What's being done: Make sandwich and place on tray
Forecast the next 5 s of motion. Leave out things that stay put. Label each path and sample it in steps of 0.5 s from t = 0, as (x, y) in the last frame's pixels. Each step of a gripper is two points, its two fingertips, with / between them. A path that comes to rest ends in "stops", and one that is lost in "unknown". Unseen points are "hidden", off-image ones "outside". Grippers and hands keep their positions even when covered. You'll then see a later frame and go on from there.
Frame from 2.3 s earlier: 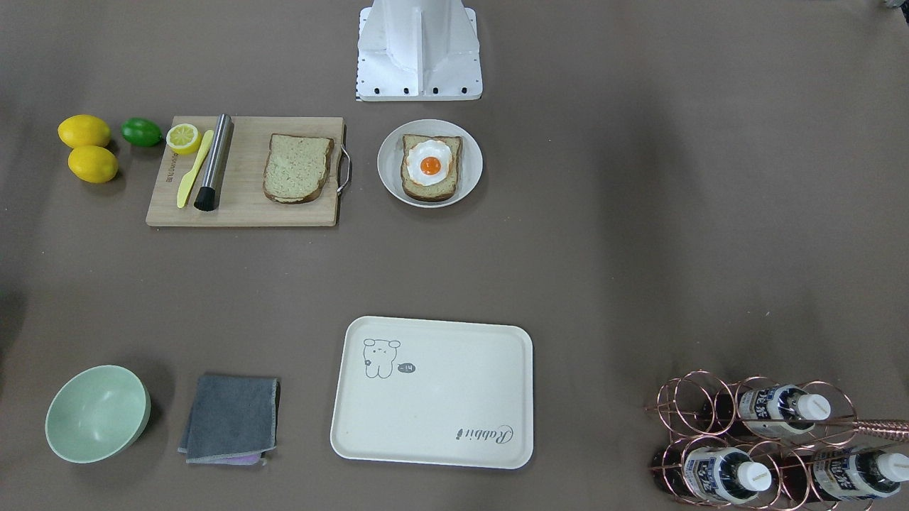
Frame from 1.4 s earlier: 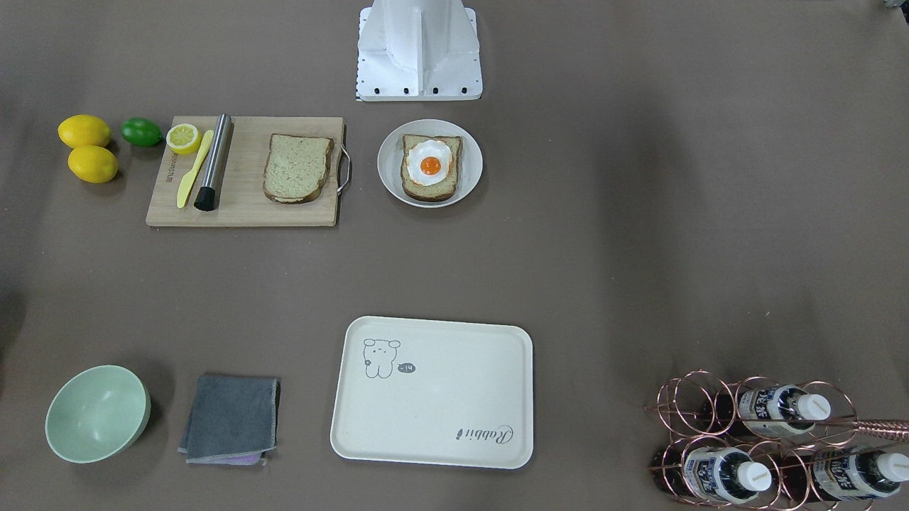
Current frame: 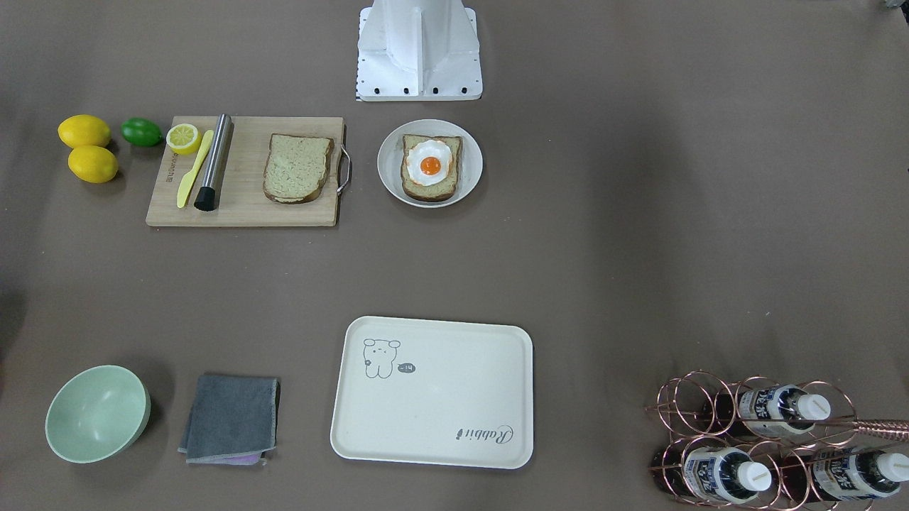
robot's left gripper: outside outside outside (888, 238)/(833, 216) (738, 242)/(685, 227) (634, 217)/(584, 205) (584, 204)/(535, 192) (580, 203)/(531, 190) stops
robot's right gripper: outside outside outside outside outside (122, 202)/(69, 204) (215, 191)/(167, 192) (264, 177)/(220, 177) (277, 172)/(236, 171) (282, 178)/(247, 178) (282, 179)/(253, 179)

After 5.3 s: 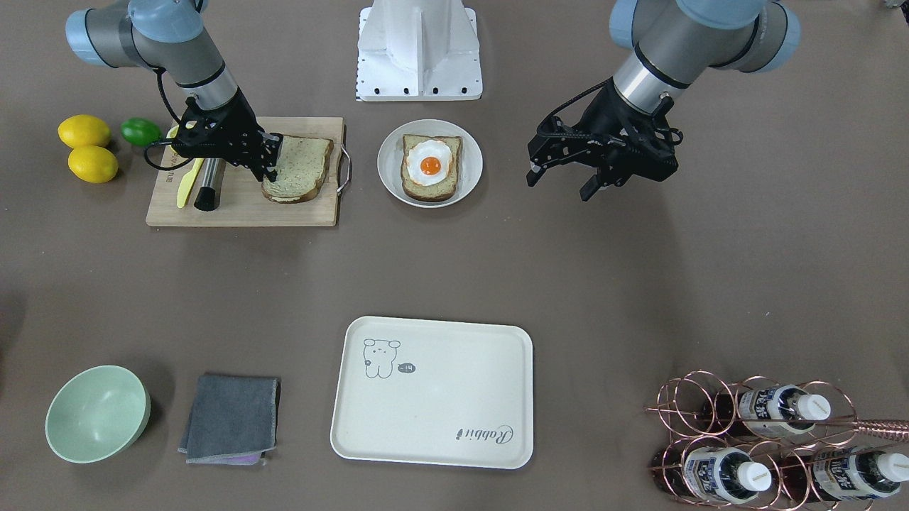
plain bread slice: (297, 168) (303, 165) (334, 158) (373, 151) (409, 143) (421, 145) (433, 146) (431, 152) stops
robot's right gripper: (277, 180)/(261, 180) (275, 177)/(272, 177) (291, 170)/(288, 170) (335, 163)/(333, 164) (386, 148)/(384, 149) (404, 149)/(402, 149) (413, 151)/(412, 152) (410, 161)/(408, 161) (408, 167)/(406, 168) (429, 161)/(398, 170) (395, 174)/(347, 178)

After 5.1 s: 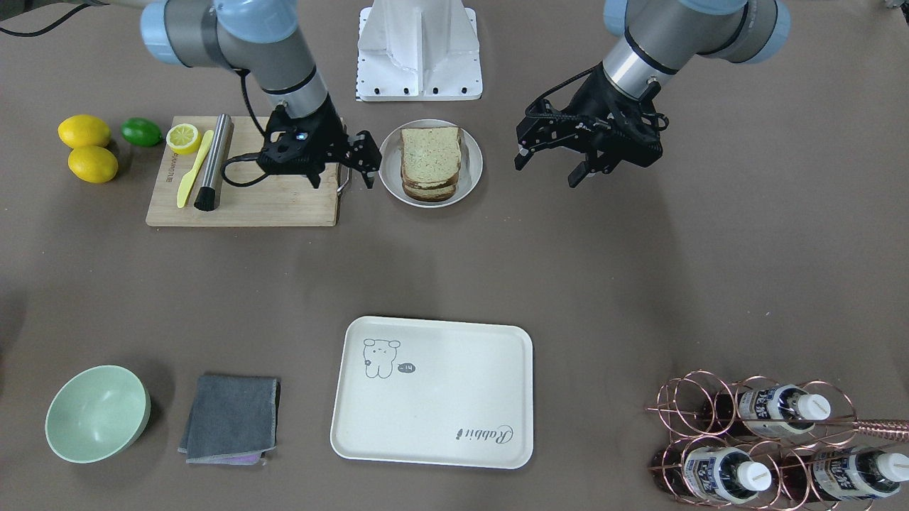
plain bread slice: (430, 156) (430, 156) (430, 156) (430, 156) (430, 156) (430, 156) (430, 156) (429, 157) (428, 157) (438, 189) (454, 237)
round white plate: (430, 163) (430, 163) (430, 163) (430, 163) (430, 163) (430, 163) (430, 163) (429, 164) (428, 165) (439, 194) (454, 243)
toasted bread slice: (430, 168) (430, 168) (430, 168) (430, 168) (430, 168) (430, 168) (430, 168) (429, 168) (428, 169) (439, 199) (454, 247)
robot's left gripper: (569, 183)/(520, 167) (561, 181)/(512, 166) (536, 176)/(489, 163) (520, 169)/(475, 157) (508, 161)/(465, 150) (494, 169)/(469, 163) (492, 173)/(474, 168) (487, 170)/(474, 167) (480, 168)/(479, 168) (494, 184)/(493, 184) (515, 247)/(514, 247)
robot's right gripper: (372, 185)/(323, 186) (222, 219)/(162, 220) (34, 202)/outside outside outside outside outside outside stops

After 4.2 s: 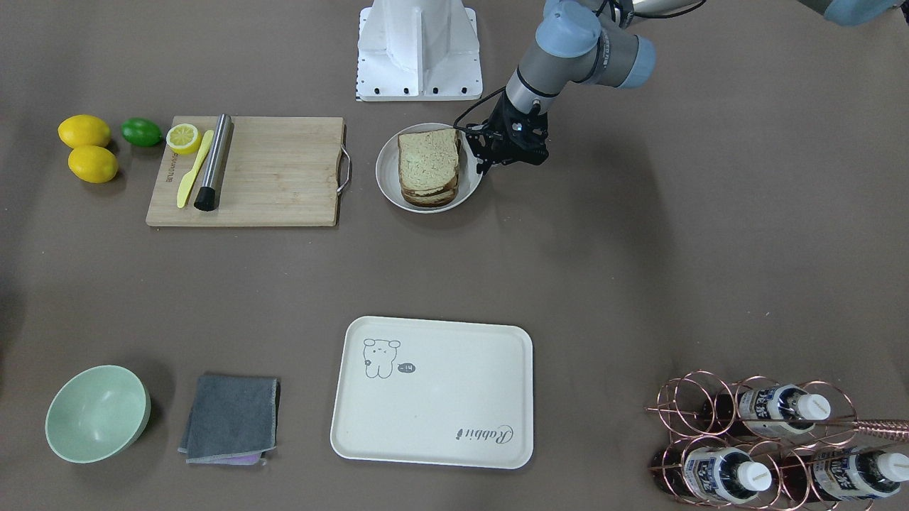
plain bread slice: (428, 162) (445, 209) (450, 265) (440, 331) (433, 374) (429, 379) (425, 384) stops
round white plate: (429, 168) (446, 215) (451, 270) (442, 335) (436, 377) (432, 383) (429, 388) stops
toasted bread slice: (429, 173) (446, 219) (451, 274) (443, 337) (437, 378) (433, 383) (429, 387) stops
robot's left gripper: (482, 171)/(481, 171) (505, 207)/(504, 206) (521, 280)/(519, 280) (512, 343)/(511, 343) (501, 378)/(499, 378) (495, 384)/(494, 384) (496, 382)/(481, 381) (515, 374)/(468, 370) (546, 302)/(495, 295) (616, 220)/(568, 208) (781, 192)/(729, 176)

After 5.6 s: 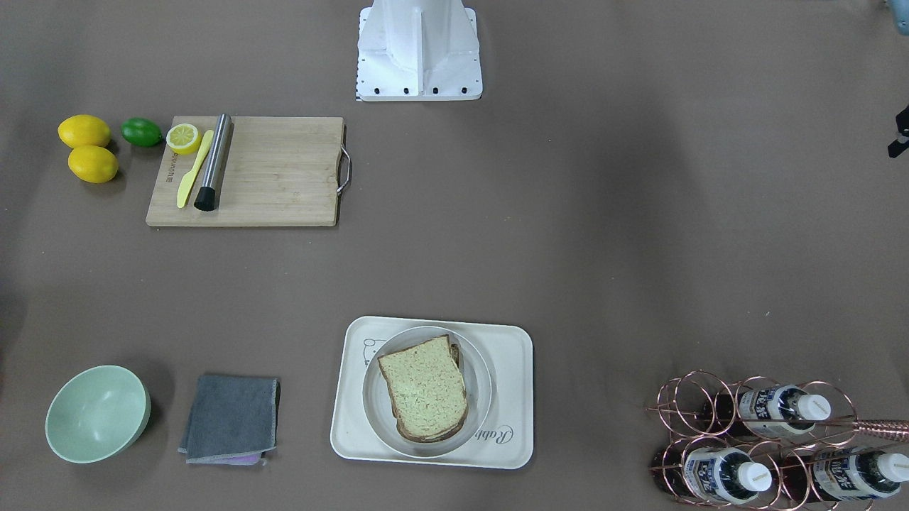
robot's left gripper: outside/(894, 154) outside outside outside outside outside stops

